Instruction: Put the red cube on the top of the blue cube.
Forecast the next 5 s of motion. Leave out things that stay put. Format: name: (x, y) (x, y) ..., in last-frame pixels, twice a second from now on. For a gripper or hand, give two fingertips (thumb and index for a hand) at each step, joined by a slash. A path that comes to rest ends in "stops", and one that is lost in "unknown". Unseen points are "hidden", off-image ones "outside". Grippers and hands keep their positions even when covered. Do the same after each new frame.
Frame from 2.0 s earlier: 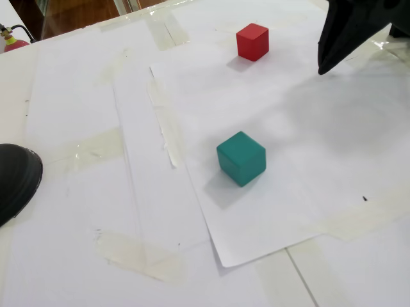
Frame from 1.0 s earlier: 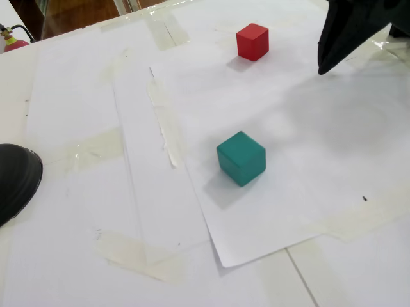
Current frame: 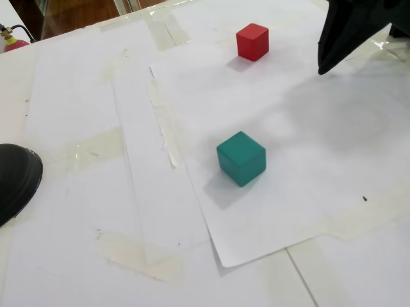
gripper: (319, 72)/(319, 72) (317, 70)/(317, 70) (305, 60)/(305, 60) outside outside outside (267, 9)/(245, 1) (272, 36)/(248, 27) (271, 51)/(246, 42) (268, 57)/(246, 48) (269, 57)/(254, 50)

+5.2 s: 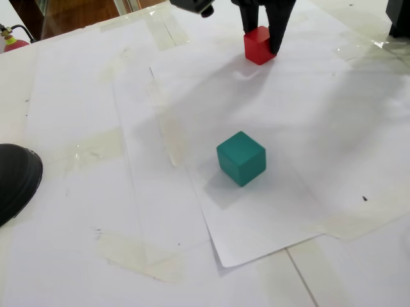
red cube: (260, 45) (260, 40) (259, 34) (251, 28) (236, 33) (246, 77) (251, 118) (249, 132) (242, 135) (233, 136) (234, 134)
gripper: (269, 57)/(257, 51) (271, 57)/(261, 51) (273, 50)/(262, 43) (261, 38)/(250, 29) (249, 51)/(234, 42) (270, 98)/(252, 86) (267, 136)/(249, 124) (265, 148)/(248, 136) (261, 153)/(244, 140) (249, 152)/(233, 139) (252, 150)/(236, 137)

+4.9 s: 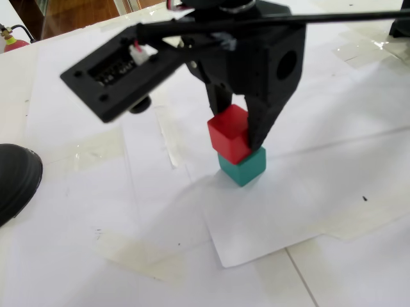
red cube: (234, 134) (234, 133) (234, 133) (230, 129) (225, 123) (237, 134) (259, 155) (263, 159) stops
teal-blue cube: (242, 159) (242, 159) (242, 159) (242, 159) (242, 159) (240, 121) (238, 59) (249, 45) stops
human hand: outside outside outside outside (228, 142)/(201, 102) (240, 115)/(209, 81) (261, 71)/(222, 45) outside outside outside outside
gripper: (251, 150)/(235, 138) (253, 150)/(234, 136) (260, 155)/(224, 123) (304, 84)/(251, 52) outside outside outside outside outside (302, 69)/(301, 69) (275, 105)/(267, 100)

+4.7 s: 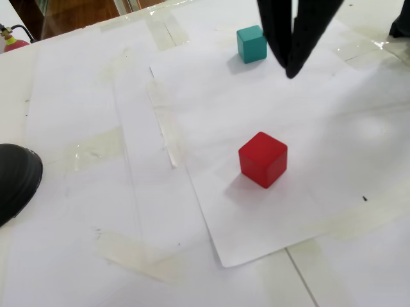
red cube: (263, 159) (263, 159) (263, 159) (263, 159) (263, 159) (268, 162) (266, 142) (258, 106) (251, 70) (237, 30) (244, 12)
gripper: (287, 76)/(287, 76) (274, 118)/(254, 106) (303, 146)/(262, 122) (294, 177)/(250, 151) (294, 184)/(252, 159) (291, 191)/(256, 169) (288, 189)/(266, 176) (289, 174)/(270, 164) (266, 102)/(251, 94) (242, 53)/(232, 45) (249, 26)/(242, 19)

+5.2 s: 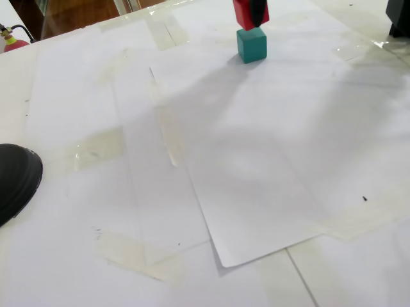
red cube: (250, 10) (251, 18) stops
gripper: (253, 27)/(247, 20) (251, 38)/(245, 31) (252, 39)/(247, 31) (252, 39)/(245, 31) (263, 34)/(250, 15) (258, 26)/(243, 5) outside outside (317, 24)/(317, 24) (312, 72)/(312, 72) (312, 72)/(312, 72)

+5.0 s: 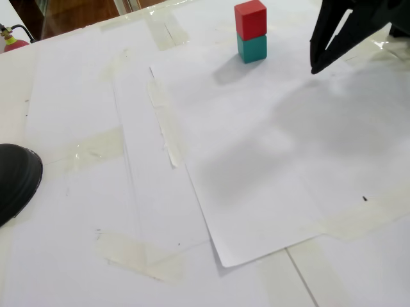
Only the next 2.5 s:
gripper: (312, 72)/(312, 72) (321, 74)/(321, 74) stops

